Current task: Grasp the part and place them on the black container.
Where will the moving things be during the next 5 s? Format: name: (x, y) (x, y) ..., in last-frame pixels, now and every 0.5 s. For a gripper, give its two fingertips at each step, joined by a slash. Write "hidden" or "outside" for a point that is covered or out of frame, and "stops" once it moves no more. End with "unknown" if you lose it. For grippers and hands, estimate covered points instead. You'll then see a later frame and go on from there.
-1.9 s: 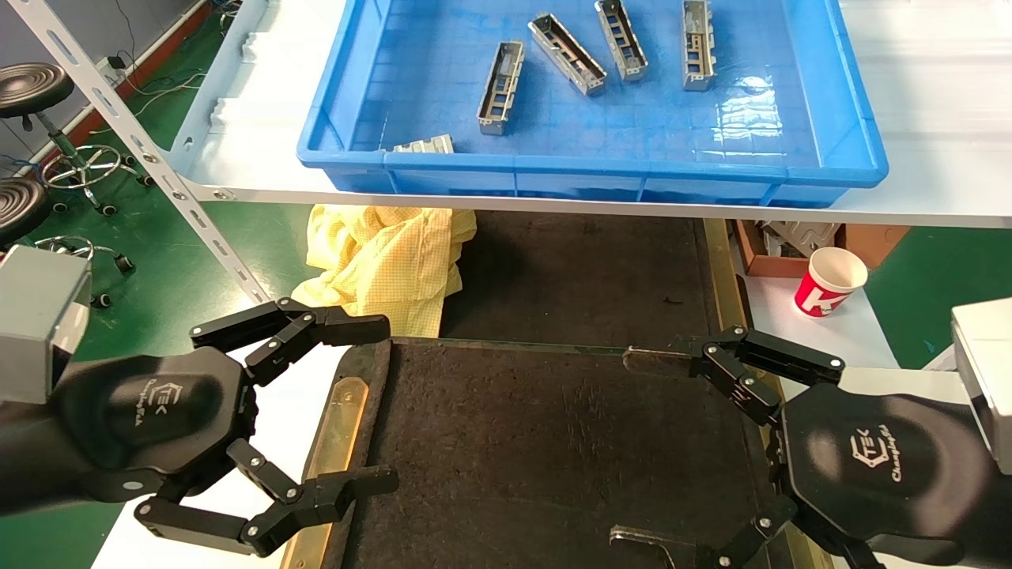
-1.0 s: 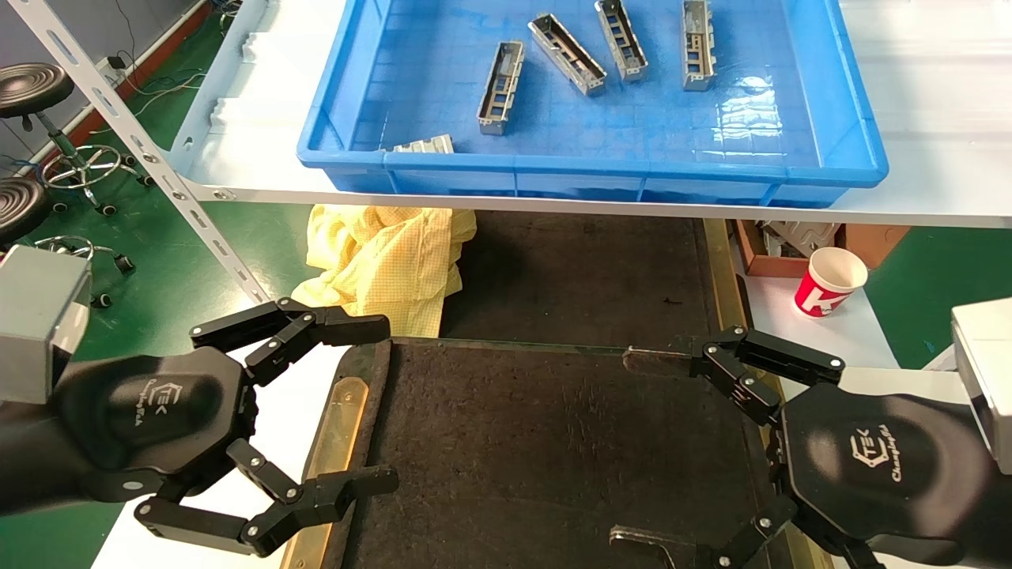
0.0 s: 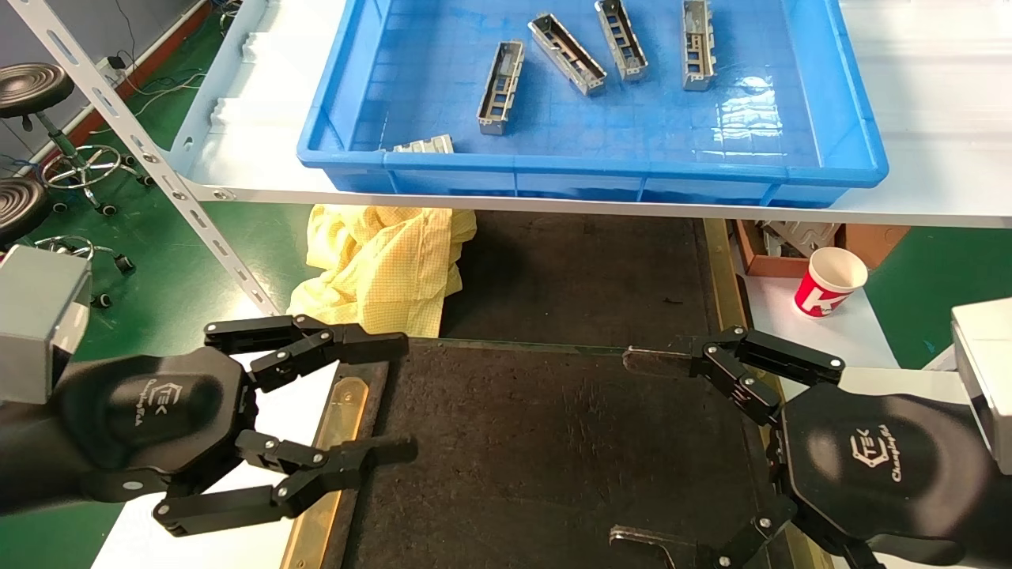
left gripper: (406, 346)/(416, 449) (417, 373)/(422, 413) (419, 384)/(420, 401) (419, 386)/(419, 398) (416, 368)/(422, 416) (405, 351)/(413, 442) (393, 335)/(402, 468) (387, 329)/(397, 479) stops
right gripper: (625, 359)/(612, 537) (625, 359)/(612, 537) (625, 359)/(612, 537) (649, 241)/(626, 396) (674, 88)/(626, 172) (665, 45)/(614, 92) (647, 30)/(600, 50) (638, 32)/(591, 40) (645, 35)/(598, 38) (640, 44)/(599, 47) (631, 41)/(612, 46)

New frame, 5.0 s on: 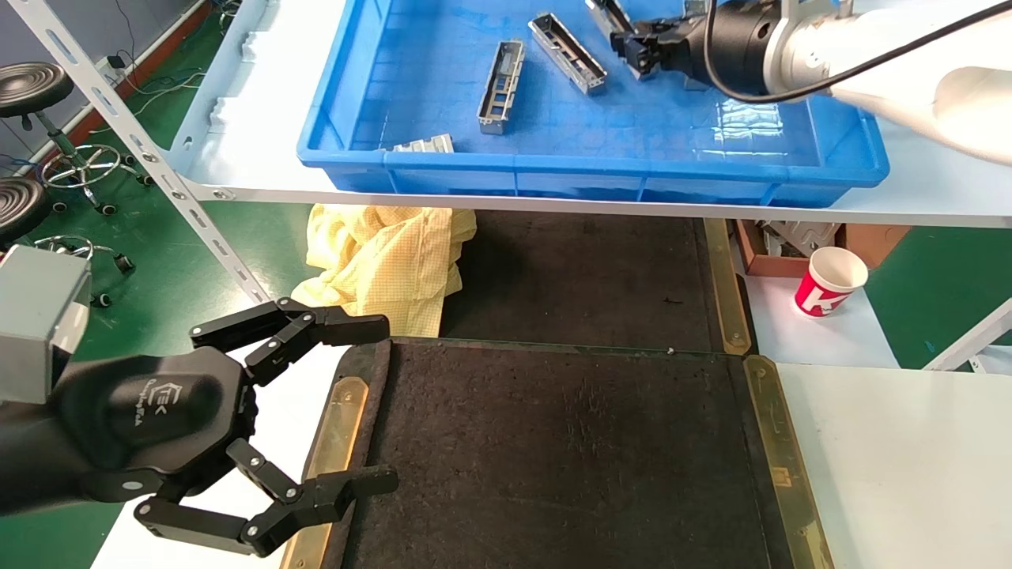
grey slotted metal part: (618, 33) (618, 11) (584, 92) (552, 234) (491, 392) (465, 393) (447, 400) (429, 413) stops
right gripper: (631, 41)/(612, 46) (626, 12)/(610, 16) (598, 81)/(591, 100) (568, 215)/(564, 245) (501, 374)/(500, 404) (473, 382)/(471, 408) (457, 390)/(455, 415) (441, 404)/(438, 429) (436, 403)/(433, 433) (445, 385)/(439, 433) (454, 357)/(439, 427)

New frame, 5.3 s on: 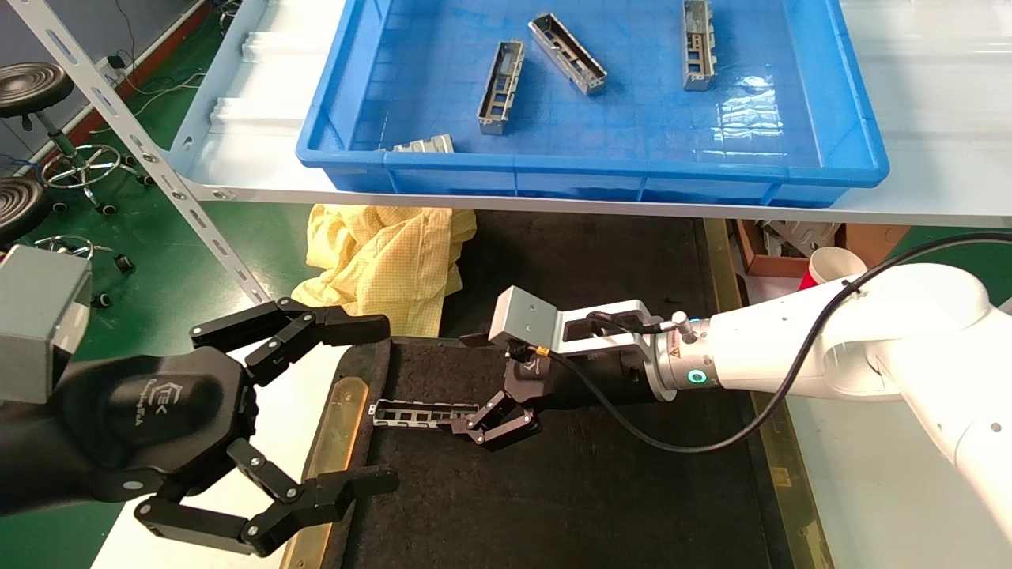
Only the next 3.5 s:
right gripper: (460, 340)/(438, 424) (468, 338)/(438, 425) (493, 326)/(459, 420) (546, 319)/(516, 436) (604, 343)/(584, 502) (628, 367)/(617, 552) (625, 362)/(612, 542) (625, 360)/(610, 539)

